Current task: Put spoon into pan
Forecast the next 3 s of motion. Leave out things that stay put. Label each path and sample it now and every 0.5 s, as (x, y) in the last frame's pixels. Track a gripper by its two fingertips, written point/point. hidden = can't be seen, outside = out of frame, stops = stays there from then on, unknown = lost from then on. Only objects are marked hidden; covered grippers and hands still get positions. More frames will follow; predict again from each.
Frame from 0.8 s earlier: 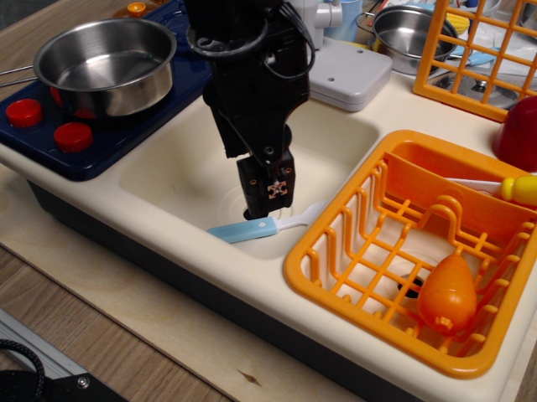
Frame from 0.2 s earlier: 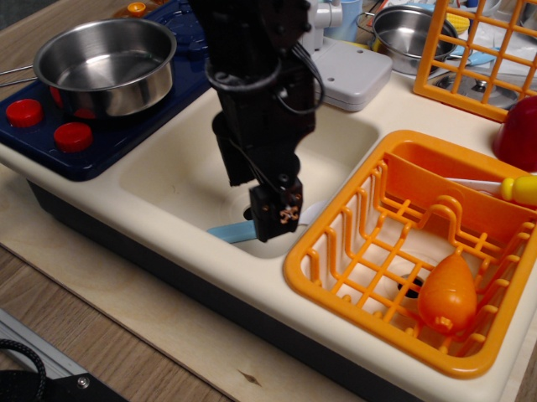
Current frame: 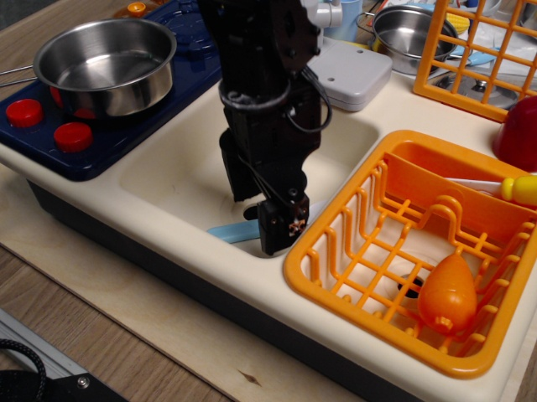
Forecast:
white spoon with blue handle: (268, 224) (272, 225) (260, 218) (218, 159) (163, 78) (104, 12) (119, 62)
black robot gripper: (248, 198)/(278, 250) (254, 215)/(272, 248) (241, 218)/(252, 238) (203, 157)/(213, 177) (152, 74)/(159, 93) (93, 11)/(94, 26) (86, 0)/(90, 17)

